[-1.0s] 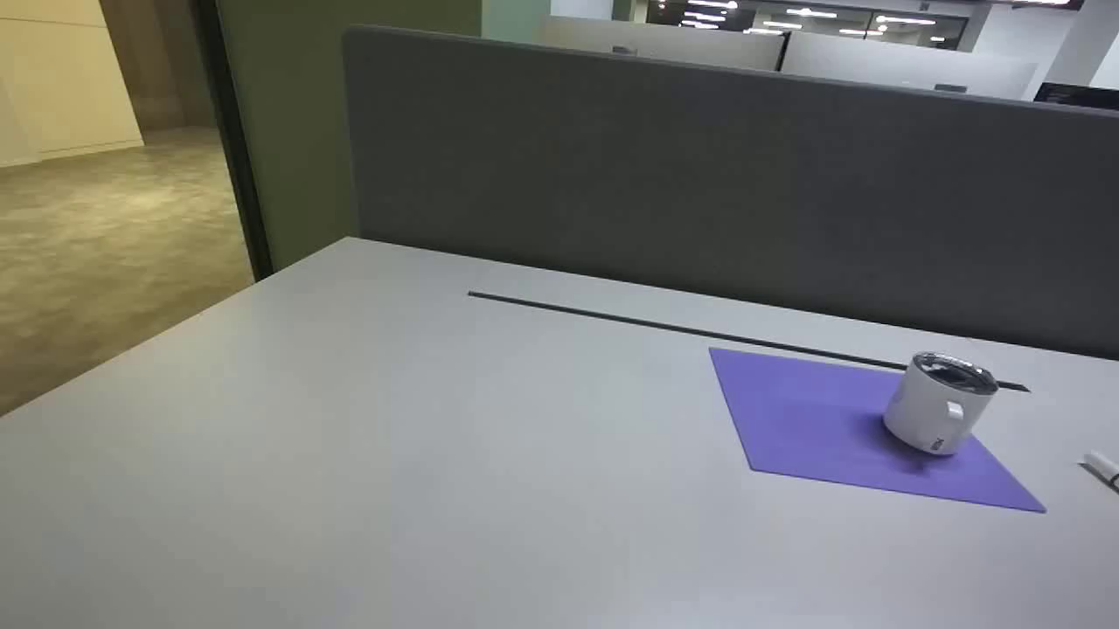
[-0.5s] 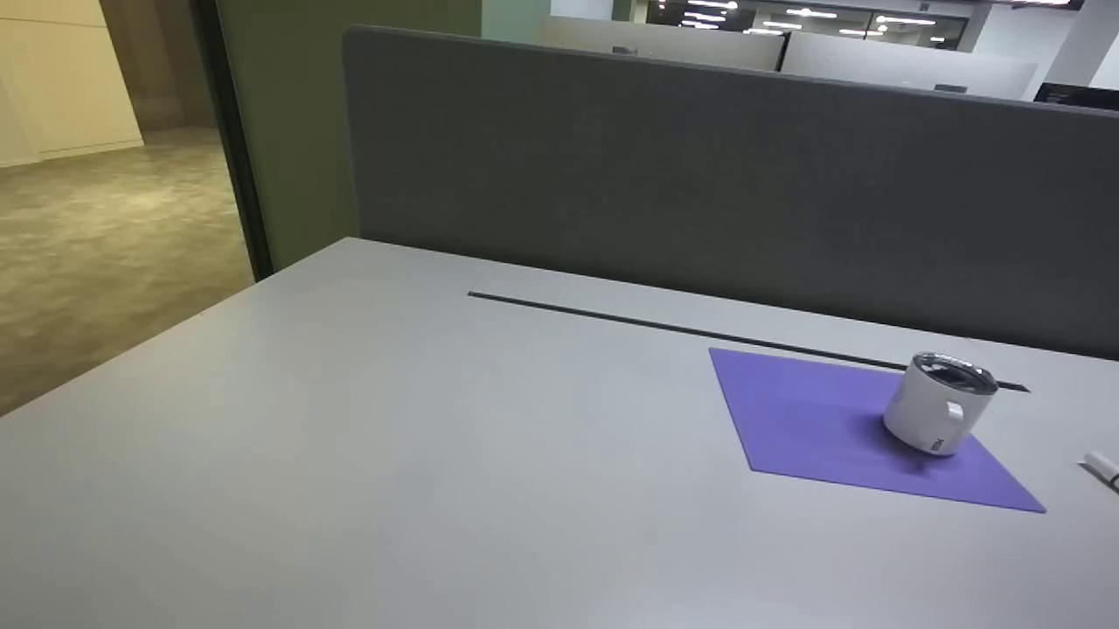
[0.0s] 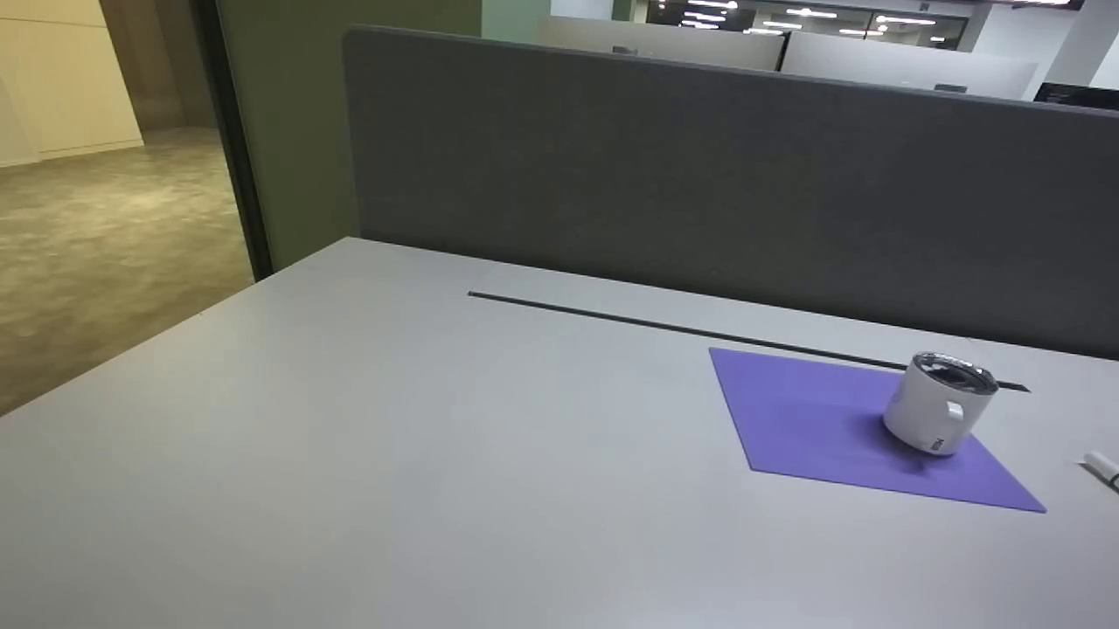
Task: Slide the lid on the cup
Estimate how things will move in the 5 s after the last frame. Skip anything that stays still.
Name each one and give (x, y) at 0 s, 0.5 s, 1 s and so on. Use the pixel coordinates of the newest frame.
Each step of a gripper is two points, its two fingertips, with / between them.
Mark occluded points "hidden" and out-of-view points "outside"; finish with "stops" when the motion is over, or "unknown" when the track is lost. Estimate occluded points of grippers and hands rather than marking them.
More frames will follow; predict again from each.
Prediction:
black robot gripper: outside outside outside (1020, 260)/(1032, 267) (1011, 269)/(1023, 275) (998, 303)/(1010, 310) (972, 334)/(983, 340) (959, 354)/(970, 361) (954, 370)/(965, 376) (951, 369)/(961, 374) (948, 361)/(959, 368)

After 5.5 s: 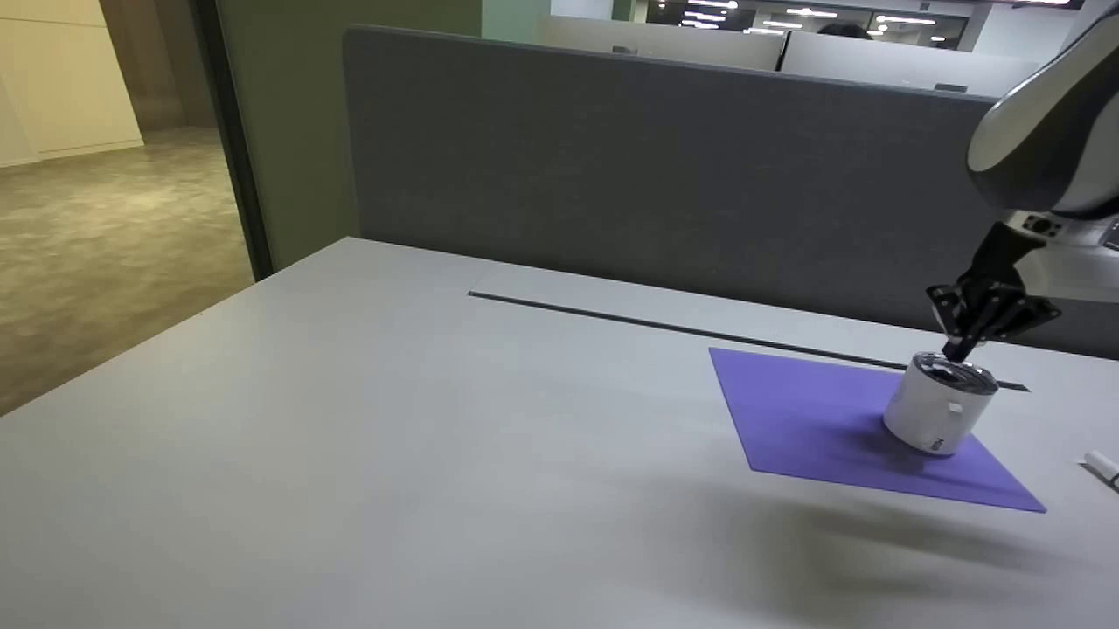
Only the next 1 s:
black robot gripper: (946, 355)/(956, 362) (968, 249)/(995, 254) (984, 204)/(1056, 215)

